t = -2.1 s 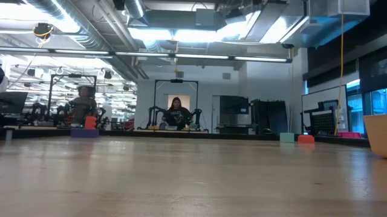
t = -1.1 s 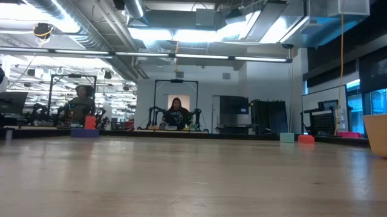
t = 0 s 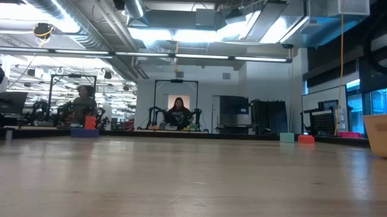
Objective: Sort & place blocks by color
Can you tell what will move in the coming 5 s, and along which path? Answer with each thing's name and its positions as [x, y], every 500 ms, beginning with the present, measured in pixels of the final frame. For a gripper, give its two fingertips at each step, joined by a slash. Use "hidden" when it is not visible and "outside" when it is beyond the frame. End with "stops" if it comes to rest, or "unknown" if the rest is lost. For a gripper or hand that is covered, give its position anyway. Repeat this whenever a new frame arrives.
robot's right gripper: outside outside outside outside outside outside outside/[221, 1] outside outside stops

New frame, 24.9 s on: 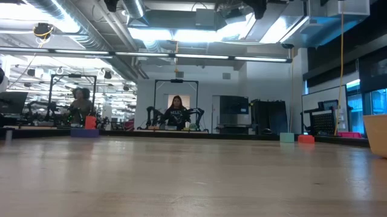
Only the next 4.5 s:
robot's left gripper: outside [138, 11]/[143, 2] [102, 70]/[113, 69] [87, 101]/[99, 100] [84, 110]/[96, 109] [77, 109]/[91, 109] [81, 117]/[94, 118] [80, 117]/[93, 118] [77, 116]/[90, 117] [87, 111]/[99, 113]
robot's right gripper: outside outside outside outside outside outside outside outside outside outside/[229, 5]

